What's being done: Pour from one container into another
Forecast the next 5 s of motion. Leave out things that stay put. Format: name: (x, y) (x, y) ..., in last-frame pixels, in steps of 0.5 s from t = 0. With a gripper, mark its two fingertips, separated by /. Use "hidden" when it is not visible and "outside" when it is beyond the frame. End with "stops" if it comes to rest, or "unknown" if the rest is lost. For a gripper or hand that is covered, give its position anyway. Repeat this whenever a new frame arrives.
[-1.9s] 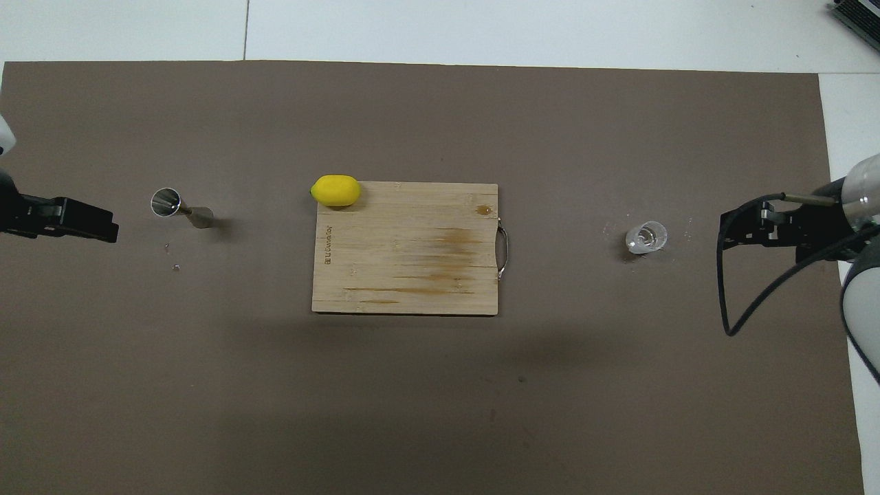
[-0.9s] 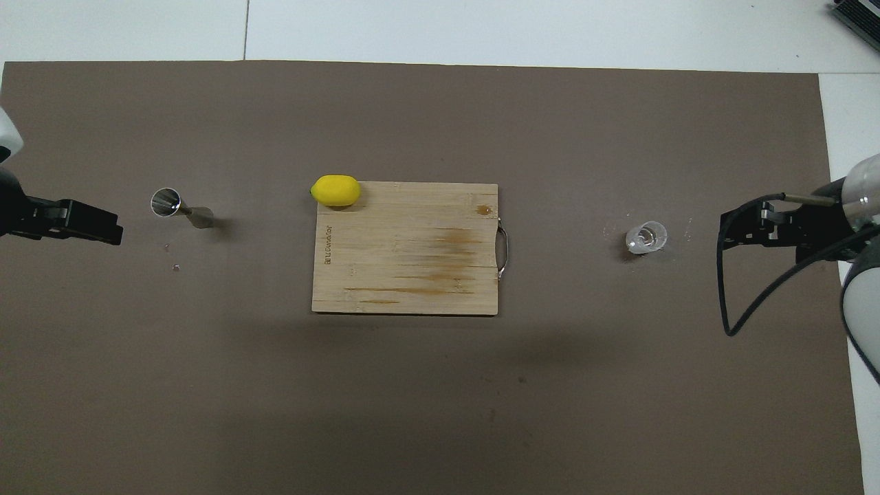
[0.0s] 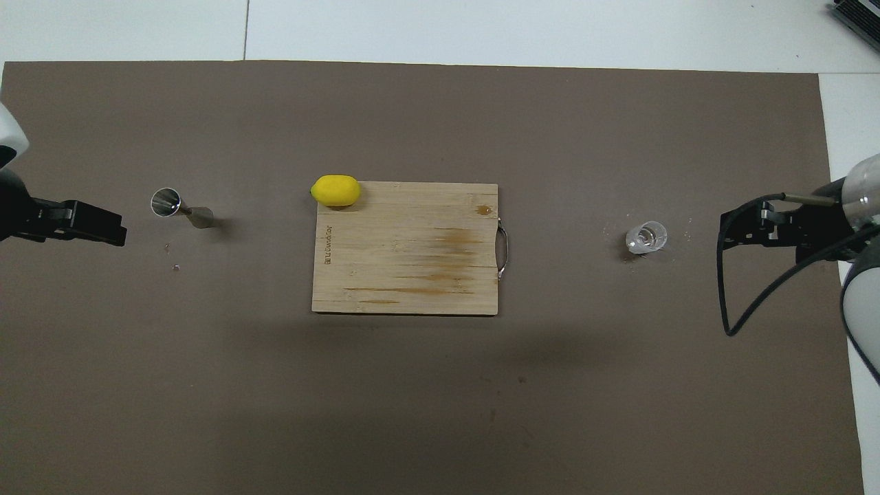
robot's left gripper: (119, 235)/(44, 232) (131, 260)/(57, 269) (150, 261)/(91, 288) (146, 219)/(108, 270) (146, 197)/(125, 254) (139, 173)/(126, 229) (155, 167)/(144, 221) (155, 169)/(144, 221) (162, 171)/(152, 221) (165, 174)/(156, 223) (169, 177)/(161, 224)
robot's right gripper: (797, 254)/(724, 241) (797, 254)/(724, 241) (798, 254)/(725, 241) (802, 241)/(733, 225) (786, 246)/(730, 205) (745, 244)/(716, 188) (707, 262)/(691, 207) (684, 268)/(671, 215) (682, 269)/(673, 219) (683, 266)/(676, 219) (672, 259)/(664, 213)

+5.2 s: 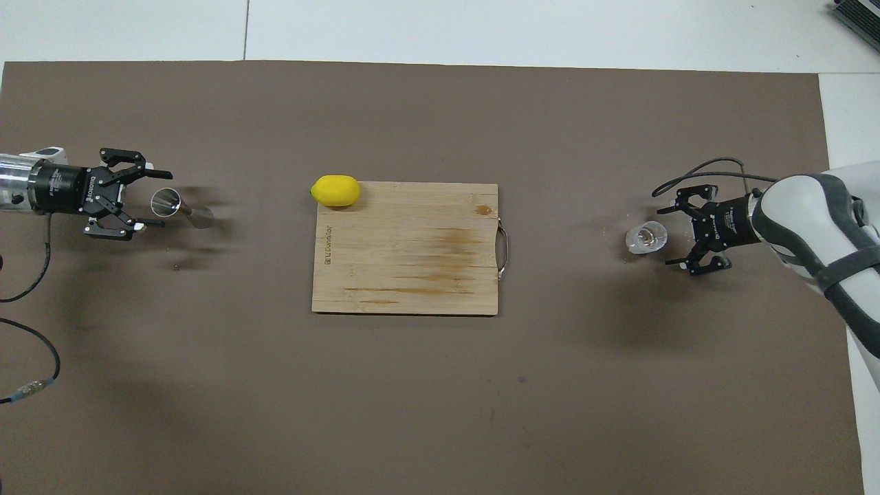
metal jigger: (180, 209) (180, 209) (181, 208) (181, 206) (182, 206) (189, 206) (234, 201) (325, 198) (400, 193) (455, 203) (455, 208)
robot's left gripper: (170, 177)/(164, 220) (171, 179)/(166, 218) (172, 183)/(169, 214) (173, 185)/(169, 213) (173, 185)/(169, 213) (174, 182)/(170, 211) (222, 177)/(216, 209) (318, 173)/(317, 205) (399, 165)/(402, 196) (461, 180)/(467, 209) (452, 188)/(458, 217)
robot's right gripper: (664, 260)/(656, 214) (657, 265)/(647, 220) (652, 268)/(643, 222) (648, 269)/(638, 224) (648, 271)/(638, 226) (648, 271)/(638, 226) (648, 271)/(638, 226) (647, 270)/(638, 227) (644, 265)/(637, 231) (643, 262)/(637, 233) (644, 257)/(638, 230)

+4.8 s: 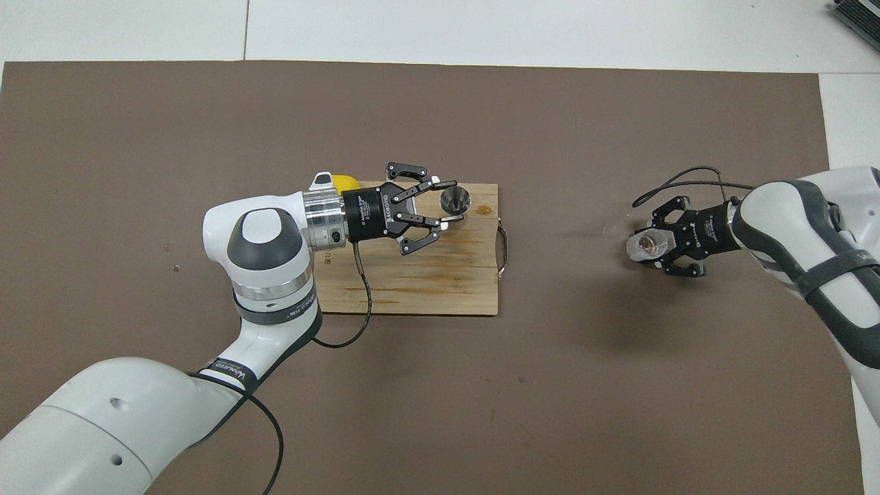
small clear glass: (649, 245) (644, 240) (641, 237) (640, 235) (642, 228) (642, 223) (617, 197) (585, 180) (537, 182) (499, 183) (485, 194)
robot's left gripper: (454, 184)/(460, 213) (456, 192)/(462, 221) (454, 191)/(460, 220) (458, 195)/(463, 224) (455, 189)/(463, 236) (469, 196)/(477, 249) (467, 192)/(472, 250) (400, 200)/(392, 259) (349, 217)/(327, 273) (308, 218)/(267, 261) (243, 215)/(181, 231)
robot's right gripper: (644, 259)/(638, 233) (642, 254)/(637, 228) (638, 248)/(634, 223) (639, 248)/(634, 222) (640, 243)/(636, 217) (629, 228)/(626, 201) (616, 212)/(615, 184) (587, 200)/(588, 170) (545, 199)/(545, 168) (505, 203)/(503, 172) (496, 211)/(490, 182)

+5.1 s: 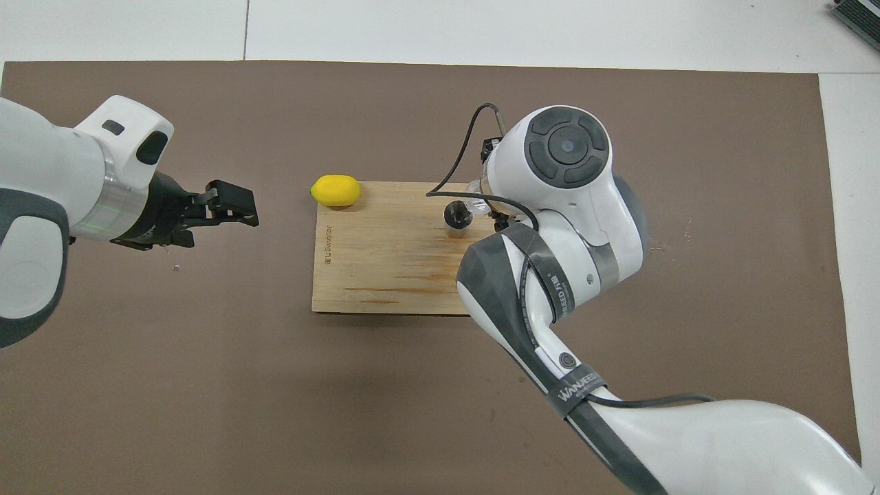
small clear glass: (480, 198) (474, 208) hidden hidden hidden hidden hidden (487, 191) (506, 179) (569, 169) (599, 182)
robot's left gripper: (219, 209)/(155, 220) (127, 222)/(51, 224) (126, 221)/(46, 222) (133, 222)/(54, 222) (133, 212)/(55, 212) (134, 212)/(55, 212) (131, 212)/(52, 212) (130, 212)/(52, 212) (130, 212)/(52, 212) (130, 212)/(52, 212) (97, 210)/(18, 211)
robot's right gripper: (502, 211)/(495, 182) (497, 213)/(489, 184) (492, 215)/(482, 186) (493, 213)/(482, 185) (491, 214)/(479, 186) (492, 213)/(480, 186) (492, 209)/(482, 180) (494, 205)/(485, 176) (515, 194)/(511, 164) (573, 186)/(571, 158) (610, 206)/(608, 179)

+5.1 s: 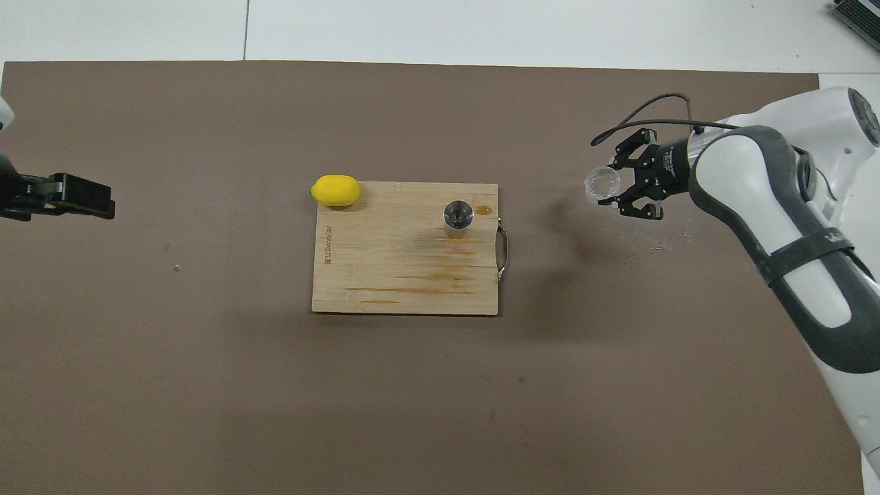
small clear glass: (602, 184) (627, 203) (629, 213) stops
robot's right gripper: (612, 208)/(611, 182) (624, 217)/(625, 192) (623, 229)/(623, 202) (637, 237)/(638, 190) (677, 245)/(660, 198) (681, 236)/(636, 210) (742, 221)/(683, 200) (847, 203)/(772, 182) (829, 223)/(754, 210) (818, 234)/(744, 221) (816, 236)/(742, 223)

